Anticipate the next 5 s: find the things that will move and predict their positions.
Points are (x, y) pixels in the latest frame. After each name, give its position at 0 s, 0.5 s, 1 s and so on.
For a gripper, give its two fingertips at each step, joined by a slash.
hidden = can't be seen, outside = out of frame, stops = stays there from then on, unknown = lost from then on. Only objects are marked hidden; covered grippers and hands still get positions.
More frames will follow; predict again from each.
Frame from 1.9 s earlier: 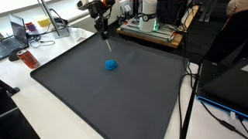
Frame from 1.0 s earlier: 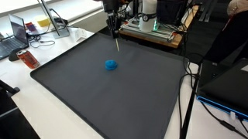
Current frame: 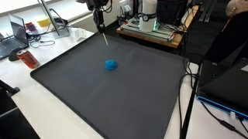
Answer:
blue play dough lump: (111, 65) (111, 65) (111, 65) (111, 65) (111, 65) (111, 65) (111, 65) (112, 65) (111, 65) (107, 62) (106, 59)
wooden stick with black holder: (103, 34) (102, 40) (101, 46) (101, 49) (101, 51) (101, 53) (101, 55) (103, 56) (103, 56) (99, 53) (99, 49)
gripper: (103, 33)/(103, 32) (100, 39)/(101, 39) (101, 45)/(101, 45) (100, 49)/(100, 49) (99, 51)/(99, 51) (100, 53)/(100, 52) (101, 55)/(101, 54) (104, 57)/(104, 56) (103, 56)/(103, 56) (99, 52)/(99, 52) (98, 48)/(98, 48)

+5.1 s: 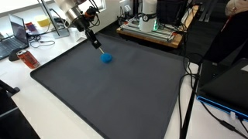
blue play dough lump: (106, 58) (108, 52) (108, 47) (111, 55) (116, 68) (118, 75) (117, 73) (115, 71) (114, 70) stops
wooden stick with black holder: (99, 48) (103, 41) (105, 37) (107, 36) (110, 36) (112, 37) (113, 38) (114, 39) (116, 41) (117, 44) (118, 46)
gripper: (99, 47)/(99, 47) (102, 40)/(103, 40) (101, 33)/(102, 34) (106, 32)/(108, 33) (109, 33)/(110, 34) (109, 34)/(111, 34) (109, 33)/(111, 34) (110, 35)/(112, 36) (116, 40)/(118, 41) (117, 42)/(119, 44) (117, 43)/(119, 45)

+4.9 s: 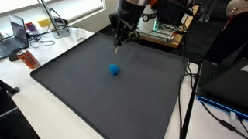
wooden stick with black holder: (117, 46) (120, 50) (121, 58) (121, 65) (120, 71) (117, 72) hidden (106, 77) (109, 68) (112, 59) (108, 59)
gripper: (117, 43)/(119, 45) (120, 47)/(122, 50) (121, 55)/(123, 58) (122, 63)/(123, 65) (120, 68)/(122, 70) (116, 69)/(118, 71) (107, 70)/(109, 72) (106, 75)/(108, 77) (110, 65)/(111, 67) (113, 56)/(115, 58) (107, 56)/(108, 58)

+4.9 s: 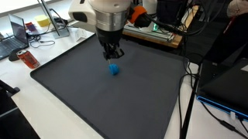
wooden stick with black holder: (108, 58) (102, 63) (100, 67) (103, 66) (104, 64) (102, 64) (101, 64) (101, 65) (99, 65) (99, 64) (100, 61)
gripper: (108, 55)/(109, 57) (101, 60)/(102, 62) (99, 66)/(100, 68) (101, 65)/(102, 66) (103, 63)/(104, 65) (101, 63)/(101, 64) (100, 62)/(100, 63) (100, 64)/(100, 64) (99, 65)/(99, 65) (99, 63)/(99, 63) (100, 60)/(100, 60)

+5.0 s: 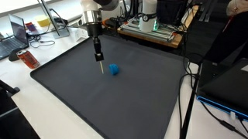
wooden stick with black holder: (100, 61) (100, 60) (100, 59) (100, 57) (105, 53) (102, 52) (99, 51) (99, 51) (108, 54) (114, 56) (112, 54)
gripper: (100, 60)/(100, 60) (100, 60)/(100, 61) (98, 59)/(98, 59) (99, 55)/(100, 55) (105, 52)/(106, 52) (100, 50)/(101, 50) (99, 50)/(100, 50) (99, 50)/(100, 50) (107, 53)/(109, 53) (114, 55)/(116, 55) (112, 54)/(113, 54)

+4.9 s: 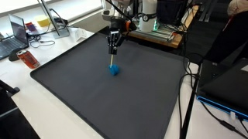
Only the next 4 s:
wooden stick with black holder: (112, 55) (110, 52) (106, 46) (109, 37) (120, 33) (115, 24) (111, 16) (106, 25) (134, 52)
gripper: (113, 54)/(114, 54) (110, 51)/(112, 52) (107, 46)/(108, 46) (108, 34)/(109, 34) (122, 32)/(123, 32) (121, 25)/(123, 26) (110, 14)/(111, 15) (102, 23)/(106, 23) (99, 38)/(109, 39)

